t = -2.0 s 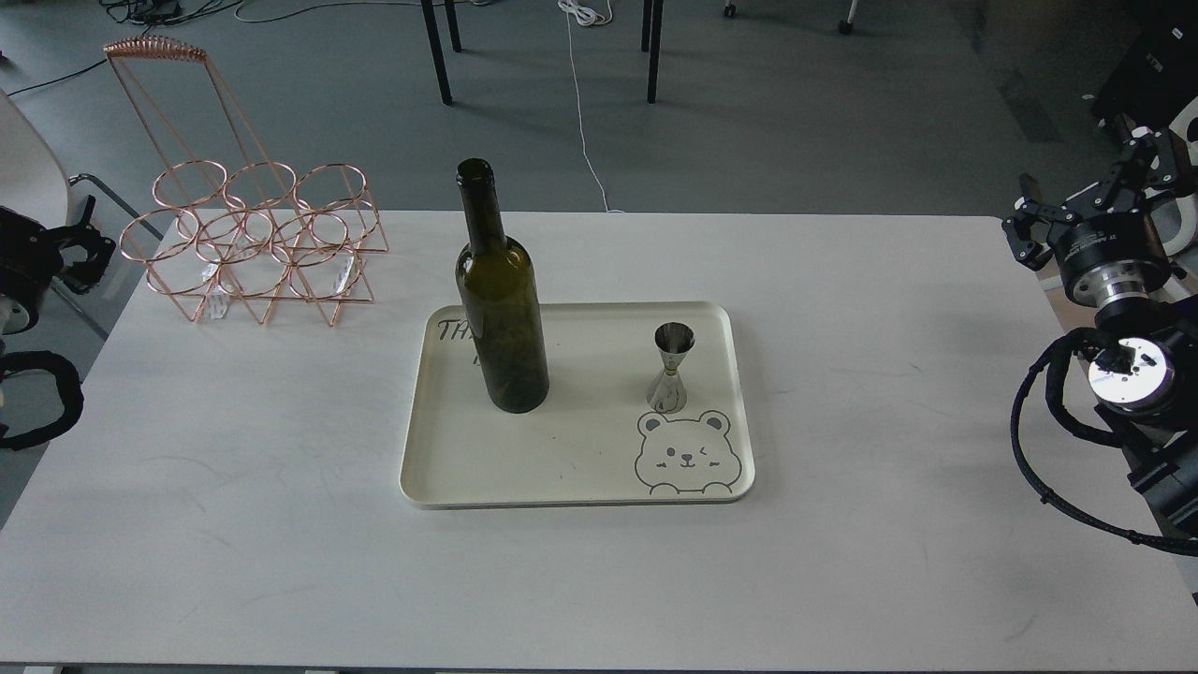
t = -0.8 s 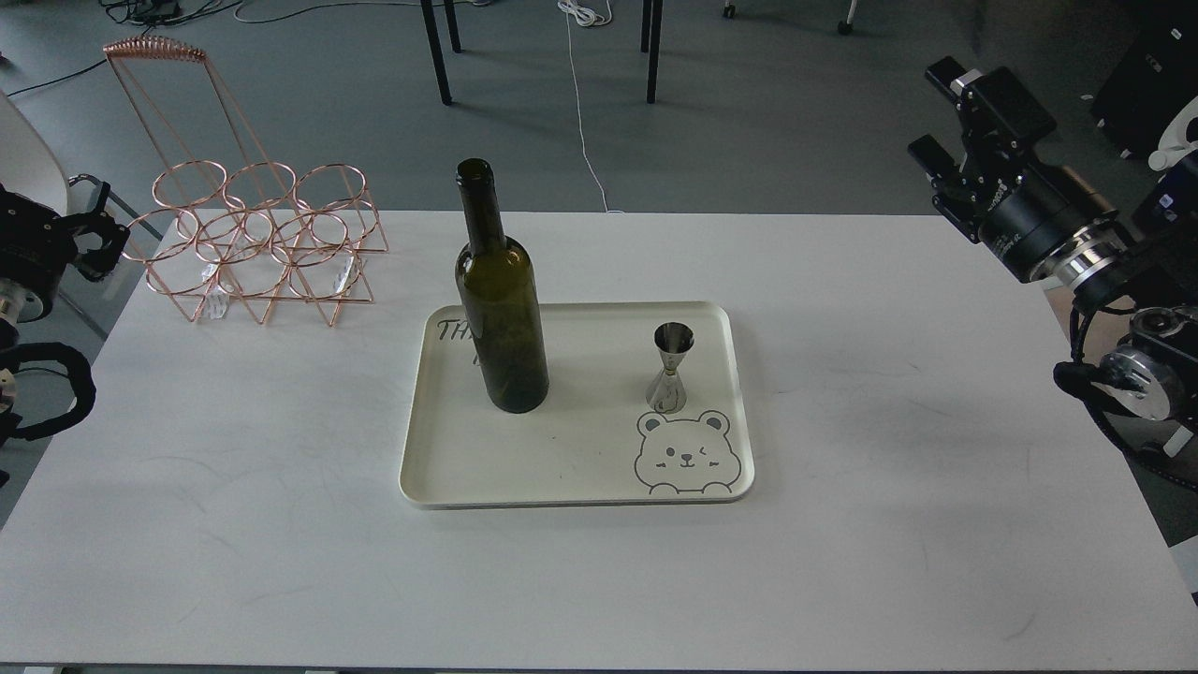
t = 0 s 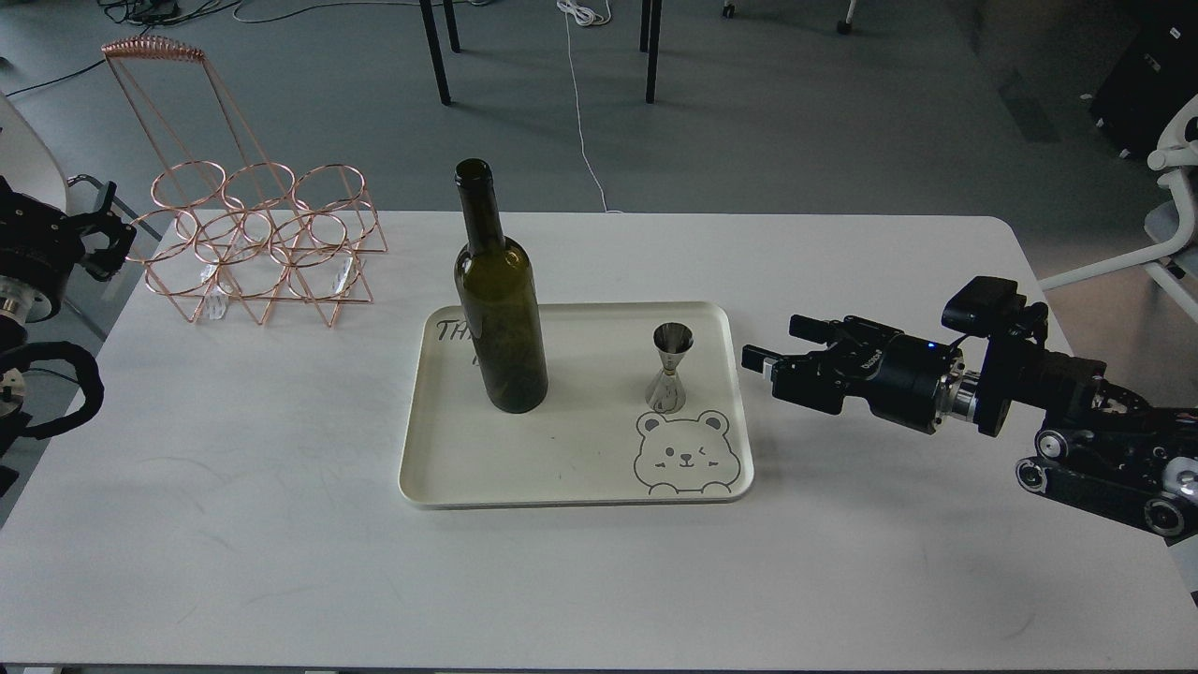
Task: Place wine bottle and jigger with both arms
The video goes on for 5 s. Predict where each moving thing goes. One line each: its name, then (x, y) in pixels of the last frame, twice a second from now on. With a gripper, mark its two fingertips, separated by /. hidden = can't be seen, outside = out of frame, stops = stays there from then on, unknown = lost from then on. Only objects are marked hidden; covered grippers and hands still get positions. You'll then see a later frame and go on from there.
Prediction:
steel jigger: (670, 367) (670, 367) (670, 367) (670, 363) (731, 309) (882, 327) (960, 354) (967, 364) (959, 360) (951, 367) (953, 369)
robot's left gripper: outside/(100, 181) outside/(100, 183) outside/(93, 187) outside/(88, 187) outside/(70, 182) stops
robot's right gripper: (747, 355)/(789, 329) (670, 376)/(706, 335) (640, 380)/(661, 354) (646, 363)/(650, 357) (687, 288)/(691, 282) (881, 239)/(888, 236) (946, 323)/(955, 322) (940, 328)/(958, 325) (936, 330)/(963, 325) (931, 335)/(964, 329) (925, 344)/(981, 333)

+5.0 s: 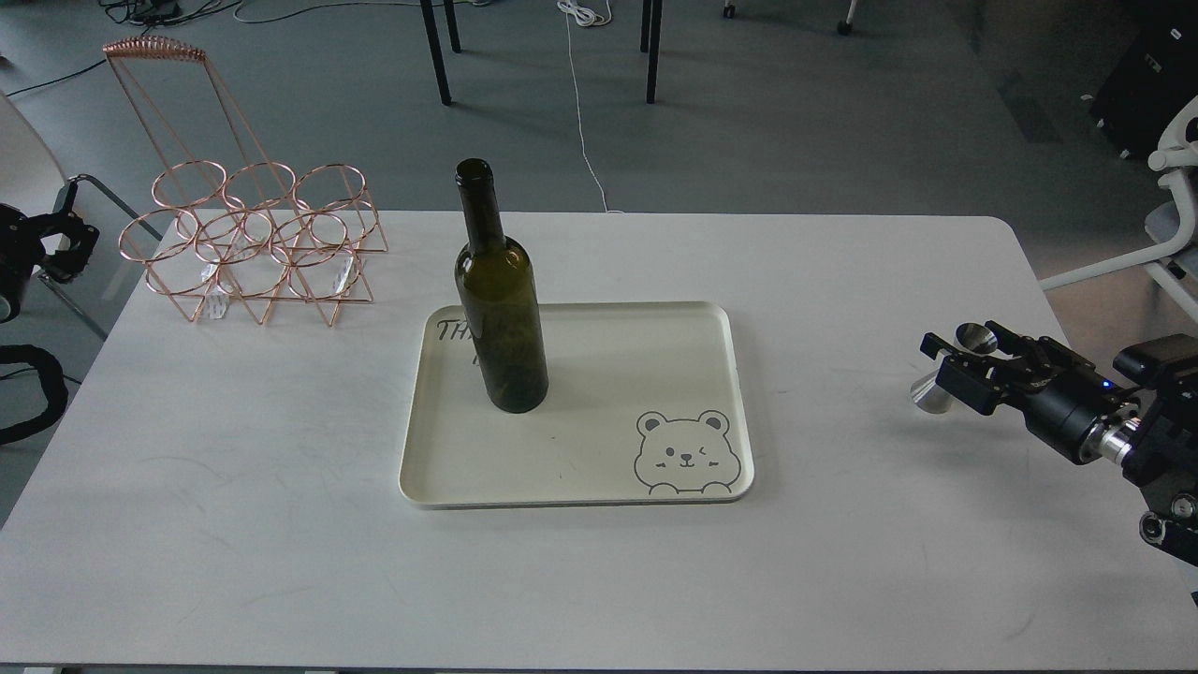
dark green wine bottle: (500, 301) (500, 301) (500, 301) (500, 301) (500, 301) (500, 301) (500, 301) (497, 299) (496, 287) (450, 217) (312, 137)
robot's left gripper: outside/(61, 182) outside/(57, 180) outside/(3, 125) outside/(72, 92) (313, 181)/(276, 205) (425, 241)/(370, 205) (498, 245)/(448, 209) (495, 216)/(471, 200) (490, 200)/(479, 192) (436, 120)/(429, 116) (265, 12)/(258, 9)
robot's right gripper: (926, 344)/(981, 333) (1002, 296)/(1064, 286) outside/(1162, 9) outside/(1157, 29) outside/(1181, 69) outside/(1188, 59) outside/(1186, 55) outside/(1183, 57) outside/(1182, 58) outside/(1196, 56) outside/(1196, 51)

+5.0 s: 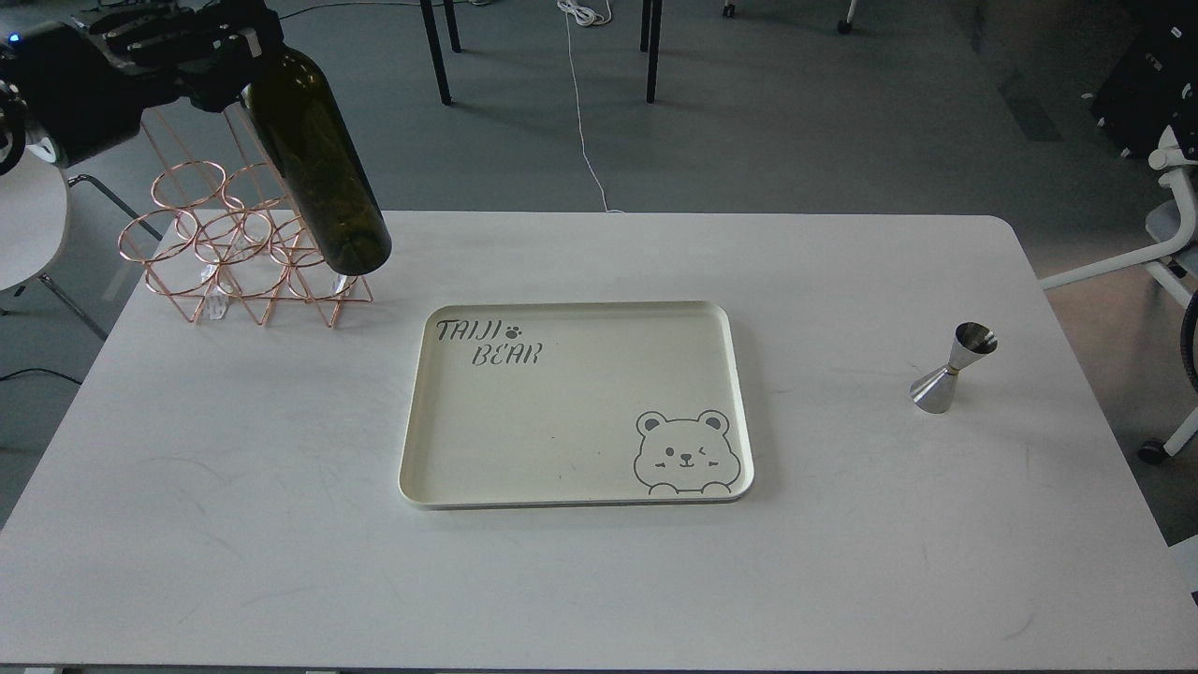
dark green wine bottle: (309, 135) (240, 112) (247, 126) (256, 135) (277, 157) (286, 180) (288, 183) (289, 197) (290, 212) stops
robot's left gripper: (262, 11)/(255, 9) outside (201, 8)/(194, 6) (199, 1)/outside (235, 44)/(226, 42) (253, 76)/(241, 73) (262, 82)/(234, 76) (278, 86)/(230, 77) outside outside outside
robot's right gripper: outside/(1196, 51) outside outside/(1196, 53) outside outside outside/(1196, 59) outside/(1196, 60) outside/(1196, 60) outside outside outside

